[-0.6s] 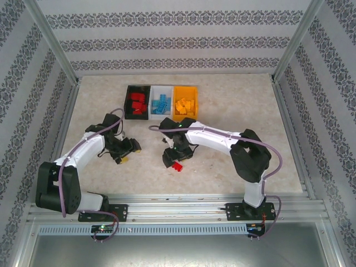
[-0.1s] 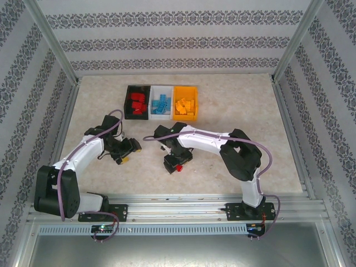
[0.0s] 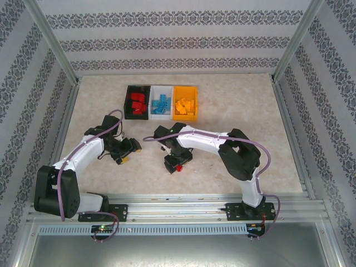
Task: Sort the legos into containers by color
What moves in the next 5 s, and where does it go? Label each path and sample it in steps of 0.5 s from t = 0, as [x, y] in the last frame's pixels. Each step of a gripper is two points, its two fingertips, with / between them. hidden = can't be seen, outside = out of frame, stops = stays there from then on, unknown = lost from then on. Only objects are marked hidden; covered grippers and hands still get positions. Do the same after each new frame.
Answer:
red lego brick: [177, 167] [177, 161] [175, 149] [166, 117] [160, 103] [148, 88] [136, 89] [136, 91] [136, 98] stops
robot's left gripper: [129, 159]/[139, 151] [129, 158]/[139, 150] [137, 140]/[147, 131] [154, 109]/[156, 99] [152, 108]/[154, 98] [130, 117]/[136, 107] [121, 133]/[130, 123] [117, 138]/[127, 129] [115, 139]/[126, 129] [115, 138]/[125, 129] [118, 134]/[127, 124]
robot's right gripper: [174, 171]/[184, 164] [178, 169]/[181, 167] [175, 145]/[177, 145] [165, 115]/[166, 117] [160, 107]/[161, 109] [148, 86]/[150, 89] [134, 86]/[135, 89] [136, 89]/[138, 94] [135, 87]/[139, 93] [136, 86]/[139, 93] [138, 84]/[141, 91]

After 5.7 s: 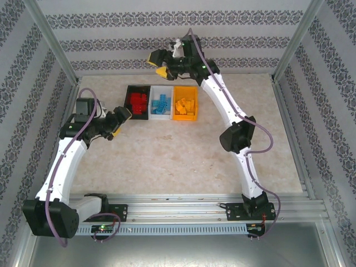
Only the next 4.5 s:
robot's left gripper: [120, 129]/[130, 116] [116, 123]/[128, 109] [116, 119]/[132, 107] [117, 121]/[138, 120] [106, 127]/[128, 127] [93, 128]/[115, 124] [95, 130]/[115, 126] [98, 125]/[118, 122] [100, 128]/[119, 126] [105, 122]/[124, 122]
robot's right gripper: [149, 61]/[157, 71] [167, 68]/[181, 76] [199, 89]/[217, 90] [224, 110]/[245, 107] [232, 122]/[252, 122] [232, 118]/[251, 119] [231, 117]/[249, 117] [230, 116]/[248, 117] [230, 123]/[248, 123] [231, 123]/[249, 123]

